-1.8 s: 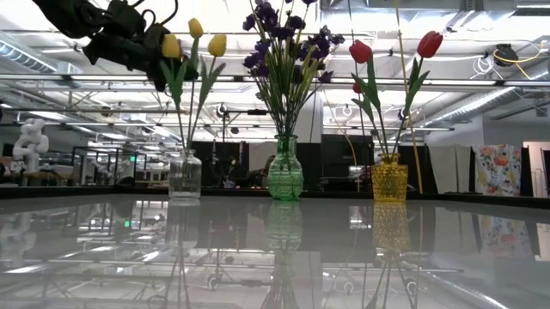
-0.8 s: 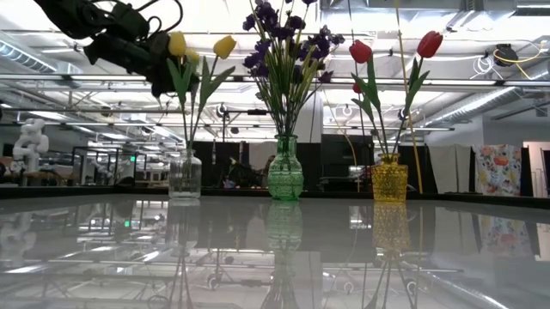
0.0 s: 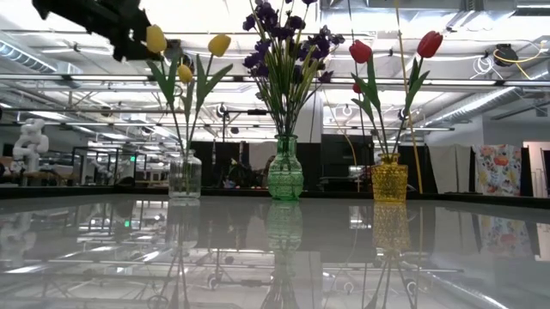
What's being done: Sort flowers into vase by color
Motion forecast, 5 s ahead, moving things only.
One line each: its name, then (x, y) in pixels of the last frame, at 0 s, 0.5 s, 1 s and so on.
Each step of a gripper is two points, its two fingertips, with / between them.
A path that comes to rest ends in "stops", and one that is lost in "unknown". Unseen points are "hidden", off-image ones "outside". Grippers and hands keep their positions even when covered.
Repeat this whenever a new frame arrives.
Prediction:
robot's left gripper: (163, 58)/(170, 46) outside outside outside (125, 17)/(125, 17) (142, 66)/(142, 66) (149, 81)/(149, 81) (149, 86)/(149, 86) (147, 91)/(147, 91) (141, 86)/(141, 86) (129, 78)/(129, 78)
robot's right gripper: outside outside outside outside outside outside (411, 11)/(411, 11) (418, 39)/(418, 39) (418, 58)/(417, 58) (416, 74)/(415, 74) (419, 82)/(419, 82)

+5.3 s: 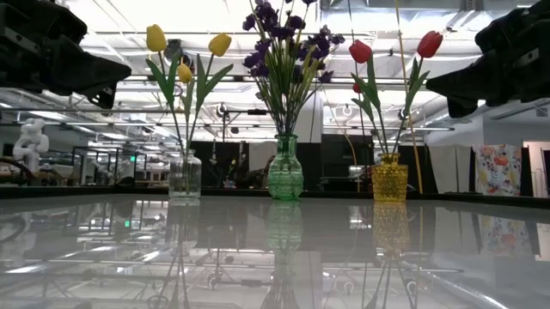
robot's left gripper: (127, 77)/(126, 76) (131, 78)/(131, 78) (135, 80)/(135, 80) (136, 84)/(136, 84) (143, 89)/(143, 89) stops
robot's right gripper: (425, 86)/(425, 86) (437, 76)/(437, 76) (442, 72)/(442, 72) (448, 71)/(448, 71) (445, 73)/(445, 73) (438, 77)/(438, 77) stops

